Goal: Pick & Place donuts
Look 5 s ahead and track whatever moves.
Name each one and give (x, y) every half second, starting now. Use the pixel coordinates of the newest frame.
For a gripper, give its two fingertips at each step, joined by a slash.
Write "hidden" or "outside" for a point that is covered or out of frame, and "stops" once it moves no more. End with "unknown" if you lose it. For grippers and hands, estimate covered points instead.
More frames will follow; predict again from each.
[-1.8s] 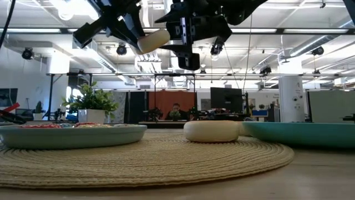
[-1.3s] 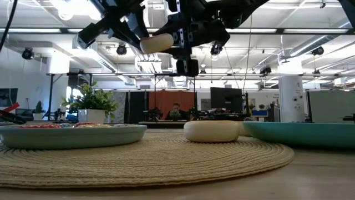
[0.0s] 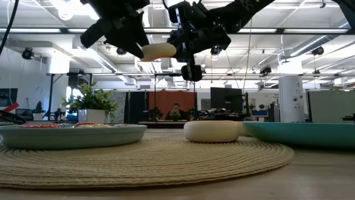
pink frosted donut: (158, 52) (212, 65) (266, 79) (281, 106) (305, 115) (310, 114) (309, 111) (310, 110) (312, 111) (318, 117) (317, 115)
teal plate: (321, 135) (321, 135) (321, 135) (321, 135) (335, 137) (339, 137) (341, 137) (341, 137) stops
robot's left gripper: (147, 49)/(142, 54) (135, 50)/(130, 55) (92, 64)/(91, 63) (86, 74)/(86, 72) stops
robot's right gripper: (158, 53)/(159, 56) (174, 58)/(174, 61) (268, 72)/(268, 75) (281, 110)/(282, 112) (304, 117)/(312, 124) (320, 108)/(329, 115) (300, 89)/(306, 97) (290, 79)/(294, 86) (312, 100)/(316, 106) (324, 110)/(328, 115) (318, 106)/(325, 116)

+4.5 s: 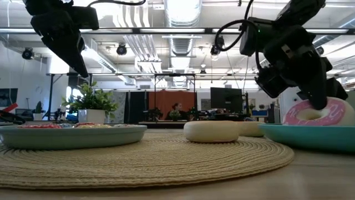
pink frosted donut: (318, 117) (317, 115) (311, 116) (307, 118) (303, 121) (304, 123) (305, 126) stops
mint frosted donut: (247, 129) (247, 129) (247, 129) (247, 129) (247, 129) (247, 129) (247, 129) (246, 128) (240, 124) (234, 119) hidden
robot's left gripper: (86, 74)/(85, 73) (86, 74)/(85, 73) (86, 74)/(85, 73) (86, 74)/(85, 73) (86, 74)/(85, 73) (86, 74)/(84, 73) (86, 74)/(84, 73) (86, 74)/(84, 73) (86, 74)/(85, 73) (88, 74)/(86, 73) (112, 39)/(116, 40)
robot's right gripper: (324, 110)/(328, 115) (318, 106)/(325, 116) (308, 107)/(314, 115) (309, 118)/(313, 122) (300, 106)/(304, 114) (286, 103)/(290, 110) (250, 107)/(260, 110) (241, 118)/(248, 120) (235, 124)/(241, 125) (236, 136)/(241, 136) (182, 35)/(182, 35)

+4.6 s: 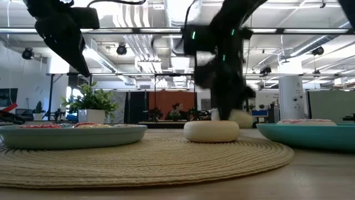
robot's left gripper: (88, 74)/(87, 73) (120, 24)/(125, 23) outside outside outside outside outside outside outside outside outside
robot's right gripper: (226, 124)/(229, 125) (181, 16)/(181, 17) outside outside outside outside outside outside outside outside outside

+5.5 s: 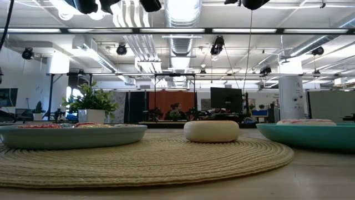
mint frosted donut: hidden hidden hidden hidden hidden hidden hidden hidden (199, 26) (221, 49) (284, 92)
robot's left gripper: outside outside outside outside outside outside outside outside (187, 9)/(187, 8) (218, 54)/(218, 54) (278, 89)/(279, 88)
robot's right gripper: outside outside outside outside outside outside outside outside (221, 6)/(228, 23) (265, 36)/(279, 44) (272, 35)/(285, 42)

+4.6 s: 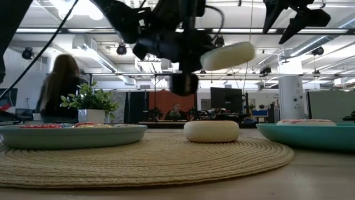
pink frosted donut: (306, 128) (306, 128) hidden hidden hidden (317, 128) hidden hidden hidden hidden hidden
mint frosted donut: (228, 56) (298, 101) (317, 116) (323, 115) (329, 115) (332, 115) (328, 118) stops
teal plate: (336, 137) (336, 137) (343, 137) stops
robot's left gripper: (226, 58)/(226, 58) (289, 95)/(290, 94) (307, 113)/(308, 112) (325, 91)/(328, 89) (317, 115)/(326, 111) (298, 104)/(317, 93) (214, 94)/(222, 93) (206, 124)/(207, 128) (213, 109)/(215, 113) (208, 133)/(209, 138) (212, 127)/(212, 128)
robot's right gripper: (265, 35)/(280, 44) (276, 32)/(287, 40) (286, 30)/(295, 38) (286, 37)/(295, 45) (282, 34)/(291, 43) (282, 36)/(291, 44) (285, 44)/(293, 51) (284, 44)/(292, 51) (284, 44)/(292, 51) (283, 44)/(292, 51) (271, 33)/(277, 42)

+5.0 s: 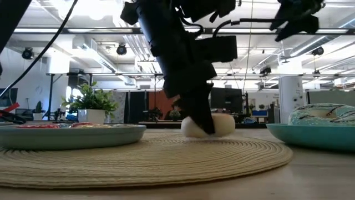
white donut with dark drizzle: (208, 126) (209, 32) (206, 3) (205, 7) (205, 7) (213, 10) (280, 32) (342, 70) hidden hidden hidden
robot's left gripper: (212, 127)/(212, 128) (214, 13)/(214, 13) outside outside outside outside (214, 9)/outside (209, 14)/outside (210, 16)/outside (211, 20)/outside (210, 14)/outside
robot's right gripper: (271, 33)/(277, 42) (265, 24)/(264, 33) (245, 15)/(238, 24) outside/(219, 7) outside/(210, 2) outside/(212, 2) (255, 13)/(252, 17) outside outside outside (348, 62)/(330, 83)

